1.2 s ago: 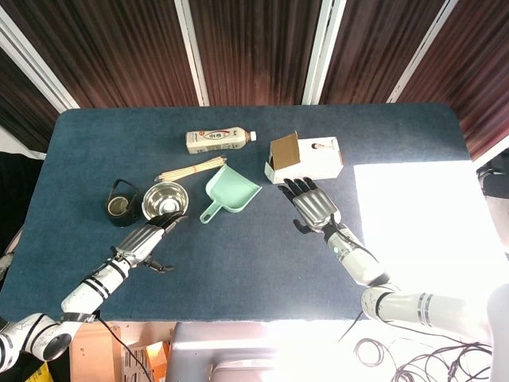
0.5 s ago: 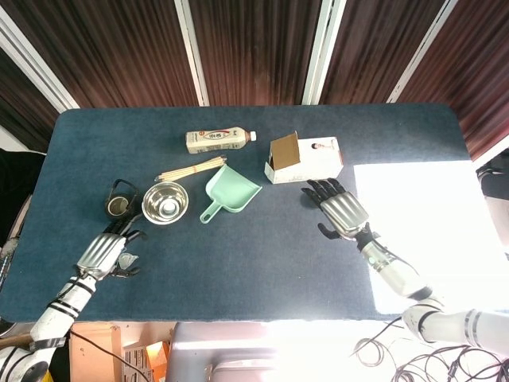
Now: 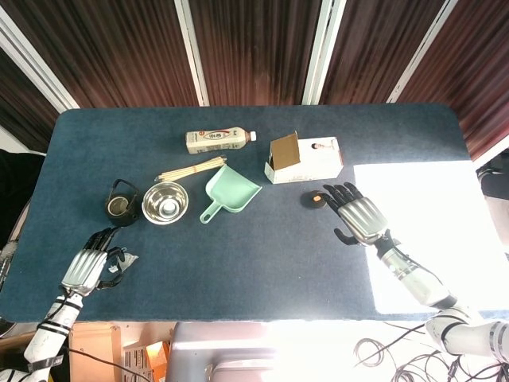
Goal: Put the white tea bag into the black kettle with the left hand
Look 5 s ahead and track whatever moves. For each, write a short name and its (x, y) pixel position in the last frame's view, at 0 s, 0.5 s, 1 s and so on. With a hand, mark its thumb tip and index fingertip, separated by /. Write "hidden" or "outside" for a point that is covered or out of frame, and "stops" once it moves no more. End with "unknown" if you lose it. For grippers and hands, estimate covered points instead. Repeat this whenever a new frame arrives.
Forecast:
white tea bag: (126, 260) (126, 260) (126, 260) (126, 260) (126, 260) (126, 260) (124, 254) (118, 228) (112, 208) (99, 200) (109, 207)
left hand: (121, 272)/(123, 259) (119, 271)/(118, 263) (117, 270)/(115, 263) (113, 269)/(112, 264) (109, 269)/(108, 265) (104, 267)/(104, 263) (95, 241)/(95, 238) (92, 205)/(91, 201) (85, 180)/(84, 177) (88, 185)/(87, 182) (100, 188)/(99, 184)
right hand: (336, 229)/(319, 193) (334, 230)/(319, 195) (335, 231)/(320, 196) (335, 231)/(320, 196) (336, 231)/(321, 196) (336, 231)/(321, 196) (337, 230)/(322, 195) (341, 225)/(326, 189) (342, 221)/(328, 184) stops

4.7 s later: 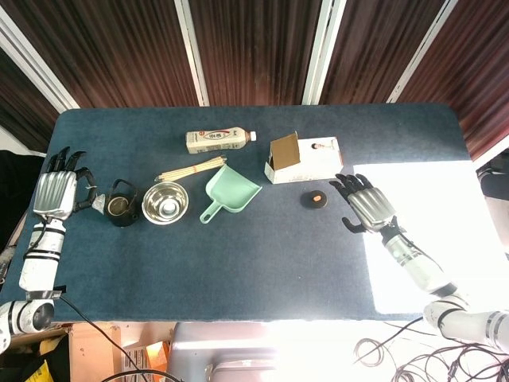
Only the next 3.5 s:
white tea bag: (99, 203) (115, 210) (119, 207) (118, 205) (119, 207) (120, 210) stops
left hand: (93, 189)/(92, 185) (105, 187)/(104, 183) (105, 184)/(104, 180) (100, 178)/(99, 174) (101, 203)/(101, 198) (104, 239)/(104, 222) (92, 265)/(86, 212) (64, 293)/(47, 238)
right hand: (343, 217)/(329, 182) (343, 218)/(329, 183) (345, 218)/(332, 183) (344, 219)/(330, 183) (347, 217)/(334, 182) (344, 222)/(330, 186) (361, 231)/(349, 193) (417, 254)/(416, 210)

